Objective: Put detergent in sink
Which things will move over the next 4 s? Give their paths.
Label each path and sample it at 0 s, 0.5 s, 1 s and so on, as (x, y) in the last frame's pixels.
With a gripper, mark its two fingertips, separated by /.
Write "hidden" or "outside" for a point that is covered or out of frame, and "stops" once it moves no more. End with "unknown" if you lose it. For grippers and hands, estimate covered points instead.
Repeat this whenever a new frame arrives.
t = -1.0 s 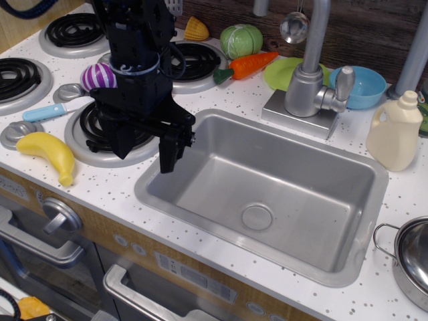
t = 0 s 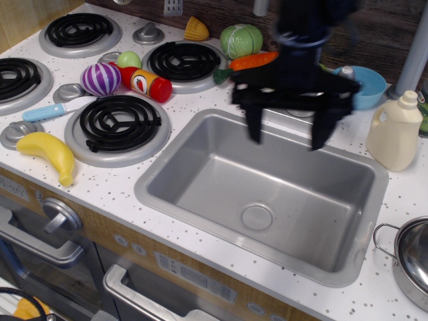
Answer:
cream detergent bottle: (395, 132) (395, 132) (395, 132) (395, 132) (395, 132) (388, 128) (379, 126) (361, 103) (293, 134)
black robot gripper: (255, 142)/(316, 149) (347, 123)/(399, 125) (397, 105)/(427, 110) (403, 108)/(427, 111) (386, 111)/(427, 111) (375, 122)/(413, 120) (365, 129)/(399, 127) (350, 100)/(385, 103) (280, 129)/(314, 136)

